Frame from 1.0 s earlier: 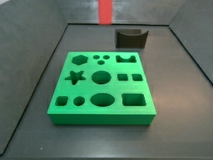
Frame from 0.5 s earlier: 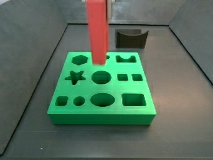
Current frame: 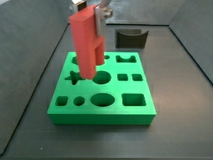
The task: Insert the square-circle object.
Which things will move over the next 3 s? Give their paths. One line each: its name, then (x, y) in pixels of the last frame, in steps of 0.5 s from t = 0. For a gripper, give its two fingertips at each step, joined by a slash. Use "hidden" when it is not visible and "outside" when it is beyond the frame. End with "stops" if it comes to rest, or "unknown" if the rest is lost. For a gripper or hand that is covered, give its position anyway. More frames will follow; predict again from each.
red square-circle peg: (88, 40) (83, 53) (79, 61) (76, 69) (63, 77) (65, 85) (67, 91)
robot gripper: (83, 31)/(101, 35) (81, 45)/(96, 52) (77, 54)/(86, 63) (74, 63)/(75, 74) (64, 71)/(62, 82) (67, 80)/(65, 90) (69, 87)/(67, 96)

